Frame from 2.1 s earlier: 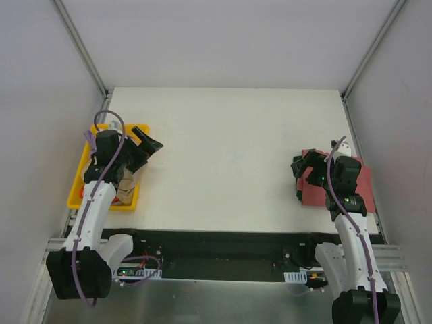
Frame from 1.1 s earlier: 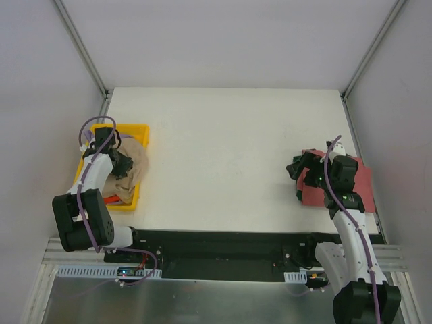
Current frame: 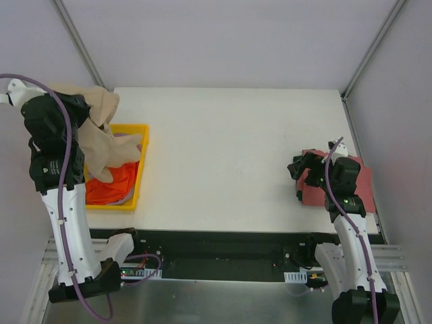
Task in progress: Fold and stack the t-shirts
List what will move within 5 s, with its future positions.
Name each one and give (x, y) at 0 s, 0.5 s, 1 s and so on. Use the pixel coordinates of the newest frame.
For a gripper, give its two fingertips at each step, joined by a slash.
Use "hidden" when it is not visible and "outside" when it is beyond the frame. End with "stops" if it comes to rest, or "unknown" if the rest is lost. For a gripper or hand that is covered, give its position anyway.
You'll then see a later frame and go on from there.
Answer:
tan t-shirt: (97, 131) (155, 111) (203, 115) (224, 144) (237, 165) (242, 167) (242, 167) (242, 167) (242, 167) (234, 168) (225, 168)
robot's left gripper: (79, 96)/(80, 95) (181, 68)/(182, 68) (205, 83)/(206, 84) (222, 100)/(223, 100) (256, 150)/(270, 152) (182, 163)/(204, 160) (180, 190)/(195, 185) (189, 192)/(198, 189) (193, 191)/(194, 191) (170, 181)/(170, 180) (156, 173)/(157, 172)
robot's right gripper: (289, 166)/(308, 170) (292, 160)/(312, 165) (293, 162)/(314, 166) (293, 163)/(313, 167) (295, 165)/(315, 170) (296, 168)/(316, 174) (294, 168)/(315, 174) (294, 169)/(314, 175) (294, 168)/(314, 175) (292, 171)/(313, 176) (274, 181)/(296, 186)

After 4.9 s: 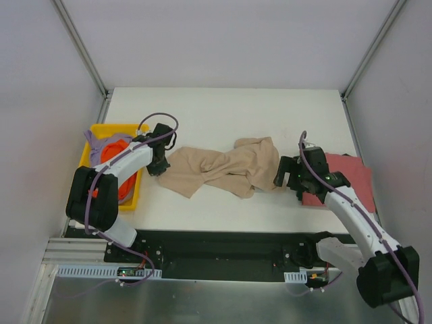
tan t-shirt: (225, 168) (225, 168) (225, 168) (226, 167) (230, 161) (223, 154) (215, 155) (217, 166) (219, 174) (217, 173) (216, 173)
robot's left gripper: (157, 173)/(157, 173) (157, 172)/(157, 171) (159, 169)/(160, 169) (163, 167)/(164, 167) (151, 124)/(151, 124) (112, 77)/(113, 77) (45, 75)/(46, 75) (86, 24)/(87, 23) (165, 79)/(166, 79) (177, 99)/(178, 99) (173, 99)/(174, 99)
robot's right gripper: (275, 181)/(297, 186) (278, 181)/(295, 189) (278, 184)/(288, 188) (282, 187)/(282, 187) (298, 151)/(298, 151) (330, 120)/(330, 120) (376, 127)/(376, 127) (365, 106)/(365, 106) (302, 117)/(302, 117) (284, 119)/(284, 119) (283, 122)/(283, 122)

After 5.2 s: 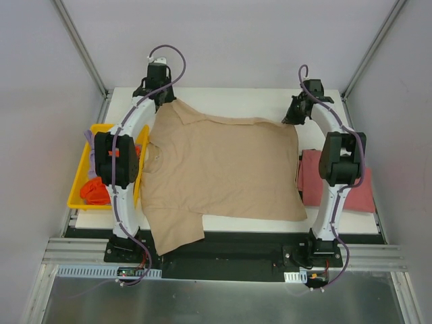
tan t-shirt: (216, 173) (215, 175) (215, 179) (215, 181) (215, 183) (215, 184) (215, 183) (214, 175) (215, 159) stops
robot's left gripper: (169, 96)/(170, 96) (165, 119)/(166, 119) (164, 142)/(165, 142) (163, 150)/(163, 149) (162, 167)/(163, 167) (157, 163)/(180, 154) (168, 153)/(189, 145) (166, 146)/(185, 138) (167, 131)/(185, 121) (166, 121)/(186, 114) (162, 193)/(185, 187)
robot's right gripper: (284, 122)/(284, 122) (288, 123)/(288, 123) (291, 124)/(291, 124) (294, 129)/(294, 129) (293, 143)/(295, 144) (286, 136)/(305, 141) (269, 142)/(287, 145) (273, 138)/(291, 144) (272, 121)/(289, 127) (272, 118)/(290, 121) (274, 160)/(295, 162)

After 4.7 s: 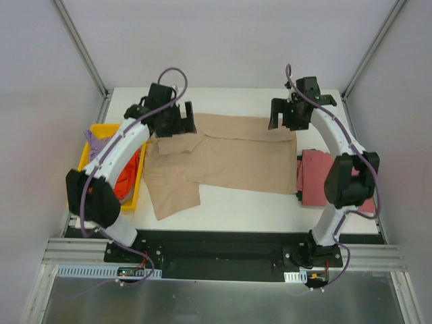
tan t-shirt: (215, 157) (215, 157) (215, 157) (215, 156) (216, 155) (217, 153) (218, 152) (219, 150) (220, 146) (221, 142) (221, 139)
robot's left gripper: (171, 134)/(194, 130) (158, 216)/(180, 208) (151, 219)/(163, 213) (162, 214)/(162, 214) (165, 199)/(166, 199) (165, 194)/(165, 194) (166, 189)/(166, 188) (167, 179)/(168, 179) (167, 151)/(168, 151) (168, 134)/(169, 133) (170, 114)/(171, 113)
robot's right gripper: (270, 128)/(291, 129) (275, 167)/(297, 170) (276, 169)/(297, 173) (275, 179)/(296, 182) (278, 190)/(292, 197) (279, 189)/(290, 195) (288, 190)/(291, 192) (291, 188)/(291, 188) (290, 168)/(290, 168) (290, 152)/(290, 152) (290, 142)/(290, 142)

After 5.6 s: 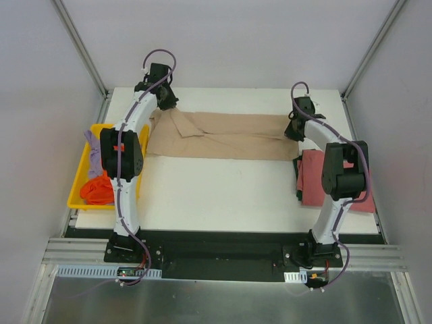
tan t-shirt: (222, 135) (222, 135) (222, 135) (222, 135) (222, 135) (222, 135) (222, 135) (222, 135) (228, 130) (225, 139) (219, 154)
robot's left gripper: (172, 106)/(173, 105) (163, 113)/(181, 103) (179, 132)/(197, 123) (183, 135)/(190, 131) (192, 117)/(192, 116) (203, 114)/(223, 117) (175, 117)/(197, 111) (168, 135)/(186, 127) (177, 122)/(193, 111) (184, 102)/(193, 86) (201, 96)/(210, 84)
robot's right gripper: (291, 137)/(292, 137) (283, 124)/(302, 132) (260, 141)/(278, 146) (263, 145)/(282, 150) (267, 147)/(286, 152) (268, 148)/(287, 153) (268, 138)/(287, 142) (279, 125)/(297, 129) (266, 124)/(282, 129) (241, 159)/(259, 164) (214, 191)/(232, 190)

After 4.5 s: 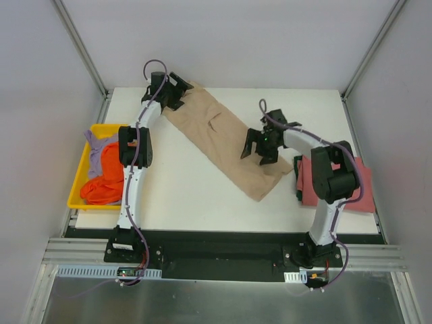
tan t-shirt: (225, 139) (219, 154) (218, 157) (218, 158) (219, 158) (219, 159) (219, 159) (219, 159) (219, 159) (218, 155) (217, 143)
robot's left gripper: (184, 102)/(193, 87) (201, 96)/(210, 84) (213, 93)/(225, 83) (197, 86)/(212, 76) (178, 168)/(197, 158) (179, 203)/(199, 196) (189, 226)/(203, 223) (195, 231)/(196, 231) (196, 227)/(197, 227) (200, 214)/(200, 214) (195, 168)/(196, 168)
robot's right gripper: (242, 157)/(260, 163) (214, 192)/(232, 191) (222, 180)/(241, 178) (210, 204)/(223, 197) (210, 224)/(224, 217) (210, 210)/(224, 201) (247, 204)/(266, 204) (250, 213)/(270, 214) (253, 219)/(259, 219) (252, 208)/(252, 208) (246, 163)/(246, 163)

